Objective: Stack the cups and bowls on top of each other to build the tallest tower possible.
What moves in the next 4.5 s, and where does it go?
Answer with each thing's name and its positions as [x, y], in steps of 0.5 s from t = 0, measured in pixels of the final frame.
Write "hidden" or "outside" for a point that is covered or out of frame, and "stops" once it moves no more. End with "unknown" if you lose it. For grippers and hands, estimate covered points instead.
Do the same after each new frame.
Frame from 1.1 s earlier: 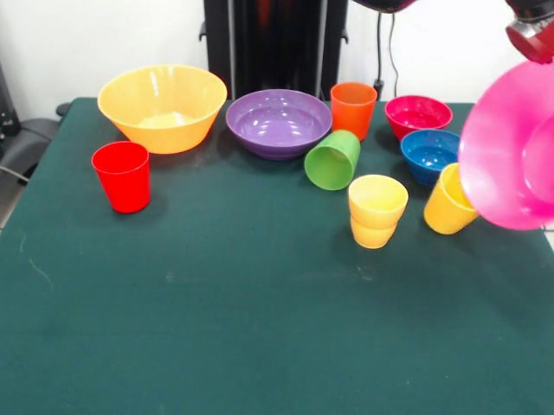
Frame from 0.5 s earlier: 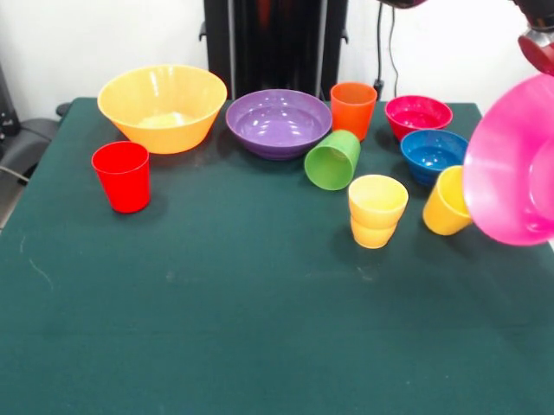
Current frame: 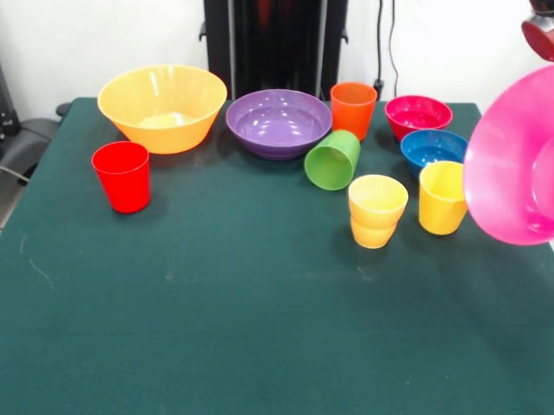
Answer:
large pink bowl: [537, 155] [542, 156] [551, 172] [552, 193] [552, 205] [552, 199] [552, 187] [551, 174] [544, 170] [538, 171]

